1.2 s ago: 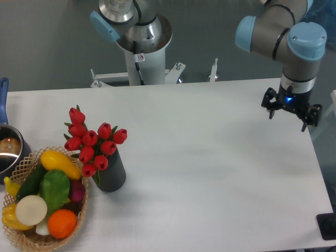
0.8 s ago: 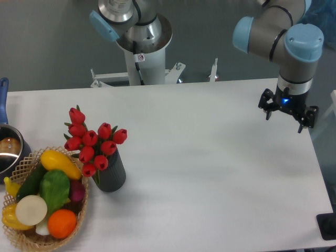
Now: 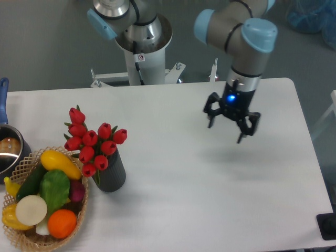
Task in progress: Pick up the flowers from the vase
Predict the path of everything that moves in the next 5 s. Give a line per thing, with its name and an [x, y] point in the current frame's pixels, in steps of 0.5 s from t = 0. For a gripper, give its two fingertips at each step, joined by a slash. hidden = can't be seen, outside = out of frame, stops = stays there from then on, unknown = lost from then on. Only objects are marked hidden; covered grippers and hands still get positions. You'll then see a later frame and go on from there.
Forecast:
red tulip bouquet: [94, 144] [94, 144] [94, 144] [94, 144] [94, 144] [92, 143] [82, 140] [82, 138] [87, 124] [94, 111] [114, 114]
gripper: [236, 141]/[209, 127] [196, 146]/[171, 129] [166, 160]/[142, 138] [142, 155]/[120, 131] [120, 151]/[100, 126] [108, 155]/[91, 128] [97, 151]/[92, 141] [98, 146]/[95, 142] [103, 135]/[100, 130] [106, 125]/[102, 120] [114, 118]/[110, 113]

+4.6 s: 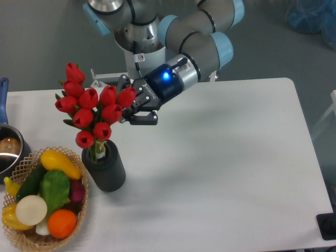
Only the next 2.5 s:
red tulip bouquet: [95, 108] [120, 116] [144, 124] [180, 130] [205, 139] [230, 154]
gripper: [107, 124]/[103, 119] [116, 117]/[112, 111] [149, 114]/[145, 111] [197, 131]/[195, 130] [219, 136]/[215, 135] [240, 144]/[237, 143]

